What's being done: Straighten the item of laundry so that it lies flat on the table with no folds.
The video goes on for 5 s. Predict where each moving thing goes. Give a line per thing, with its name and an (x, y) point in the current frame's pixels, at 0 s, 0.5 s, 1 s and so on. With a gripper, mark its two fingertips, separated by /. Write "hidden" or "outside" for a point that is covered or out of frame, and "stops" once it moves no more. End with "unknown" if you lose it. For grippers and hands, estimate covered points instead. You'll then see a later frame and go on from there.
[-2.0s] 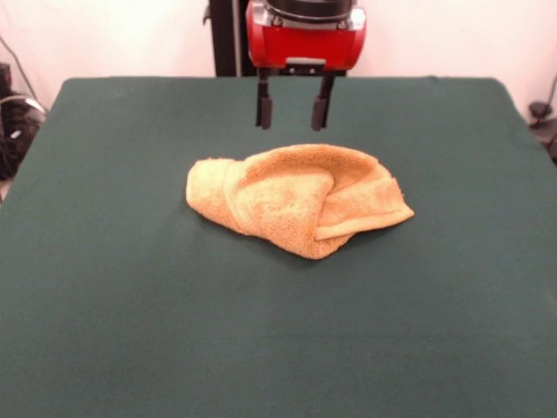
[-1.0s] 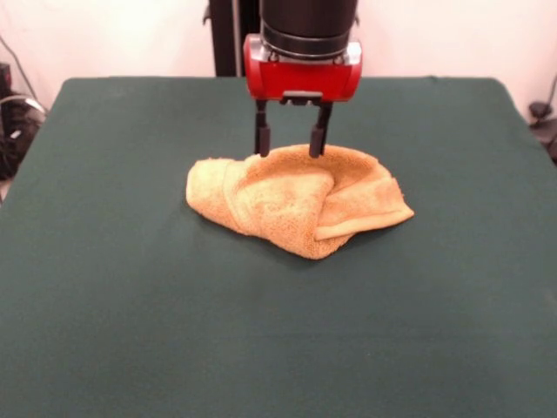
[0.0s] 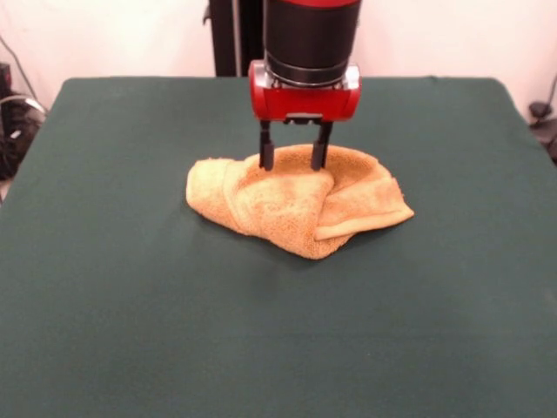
gripper: (315, 168)/(278, 168) (317, 183)/(281, 184) (316, 200)/(282, 201) (316, 208)/(283, 209) (315, 210)/(281, 211) (313, 211)/(280, 211) (314, 212)/(280, 213) (314, 216)/(281, 216) (314, 218)/(281, 218) (316, 213)/(283, 214) (321, 197)/(288, 197)

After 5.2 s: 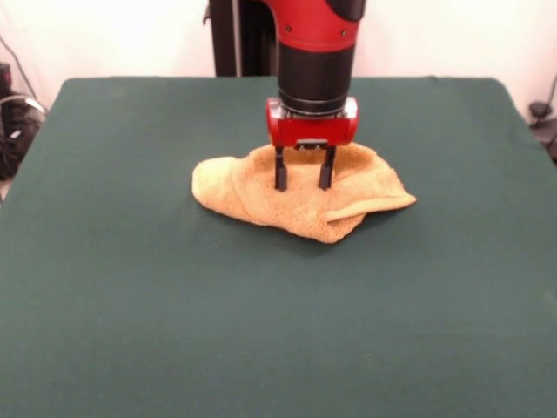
orange towel: (303, 188) (304, 187) (304, 188) (304, 187) (304, 186) (302, 175) (300, 163) (299, 155) (300, 146) (302, 138) (304, 134)
gripper: (323, 189)/(291, 189) (326, 188)/(294, 188) (326, 190)/(294, 190) (326, 190)/(295, 190) (326, 187)/(295, 187) (324, 178)/(293, 178) (327, 164)/(298, 163) (328, 151)/(300, 151) (327, 138)/(300, 137) (326, 125)/(300, 125) (327, 119)/(301, 119)

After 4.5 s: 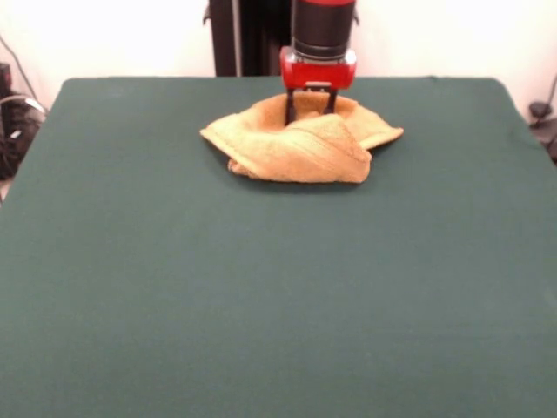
orange towel: (302, 138) (304, 134) (306, 129) (308, 123) (312, 117) stops
gripper: (326, 125)/(300, 125) (327, 119)/(301, 119) (329, 112)/(303, 112) (333, 100)/(308, 100) (341, 88)/(316, 88) (342, 88)/(318, 88) (342, 88)/(318, 88) (341, 86)/(317, 87) (340, 81)/(315, 81) (339, 60)/(312, 60) (344, 25)/(316, 24)

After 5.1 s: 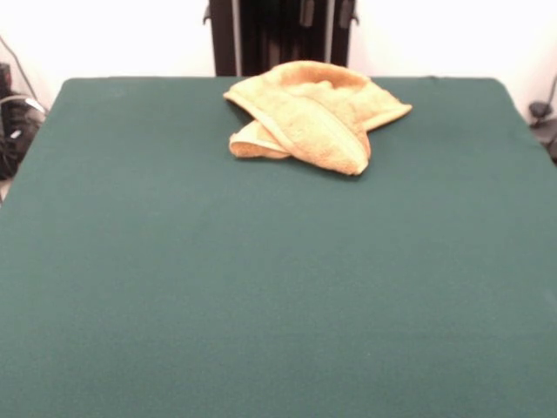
gripper: (344, 26)/(315, 25) (341, 48)/(313, 48) (340, 80)/(313, 81) (341, 92)/(315, 93) (347, 106)/(322, 107) (348, 105)/(322, 106) (348, 102)/(322, 103) (346, 100)/(319, 101) (344, 98)/(317, 98) (342, 80)/(313, 79) (342, 74)/(313, 74)

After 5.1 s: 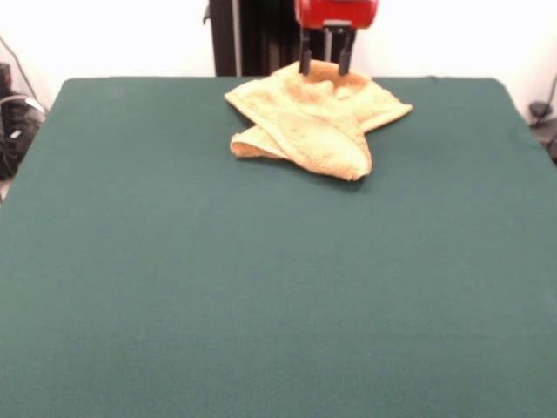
gripper: (342, 74)/(313, 74) (341, 73)/(313, 73) (351, 69)/(323, 69) (355, 70)/(326, 70) (353, 72)/(324, 72) (343, 61)/(312, 60) (340, 48)/(310, 47) (341, 47)/(311, 46) (341, 42)/(311, 42) (340, 43)/(308, 42) (337, 50)/(304, 48)

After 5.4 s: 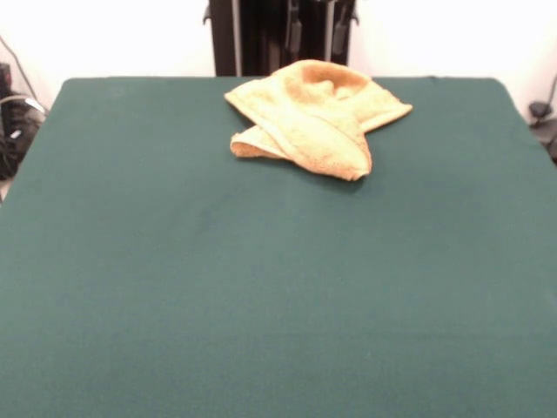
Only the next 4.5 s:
gripper: (336, 52)/(302, 50) (335, 72)/(300, 70) (348, 88)/(311, 86) (350, 93)/(311, 91) (350, 96)/(309, 93) (347, 120)/(309, 119) (346, 134)/(310, 133) (345, 136)/(309, 135) stops

